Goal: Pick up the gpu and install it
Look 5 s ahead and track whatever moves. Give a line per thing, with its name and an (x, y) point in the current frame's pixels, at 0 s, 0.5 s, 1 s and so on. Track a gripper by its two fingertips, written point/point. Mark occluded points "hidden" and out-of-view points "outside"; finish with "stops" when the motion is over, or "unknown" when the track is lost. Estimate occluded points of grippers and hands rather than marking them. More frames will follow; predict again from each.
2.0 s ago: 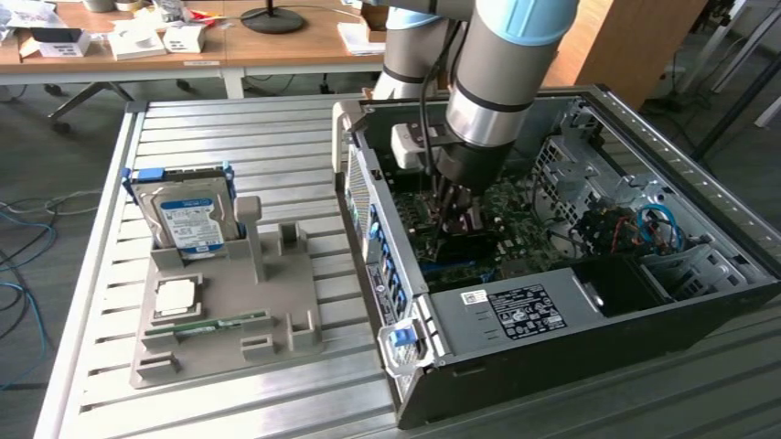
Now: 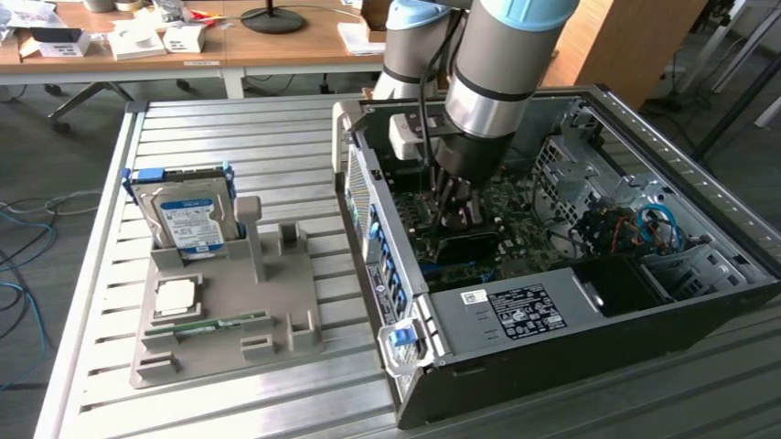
gripper: (442, 228)/(442, 228) (442, 228)/(442, 228) (440, 228)/(440, 228) (433, 229)/(433, 229) (431, 229)/(431, 229) (422, 230)/(422, 230) (415, 231)/(415, 231) (415, 231)/(415, 231) (420, 230)/(420, 230) (430, 228)/(431, 228) (440, 227)/(440, 228)

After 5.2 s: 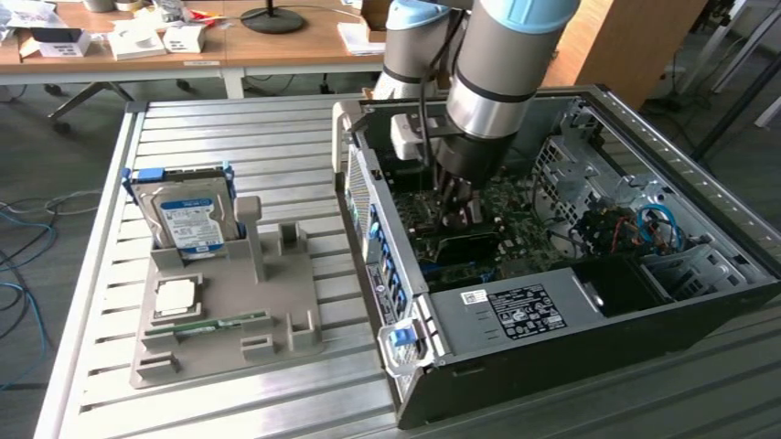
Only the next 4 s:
gripper: (444, 227)/(444, 227) (451, 227)/(451, 227) (456, 227)/(456, 227) (456, 227)/(456, 227) (458, 221)/(458, 222) (461, 210)/(462, 210) (465, 199)/(465, 199) stops

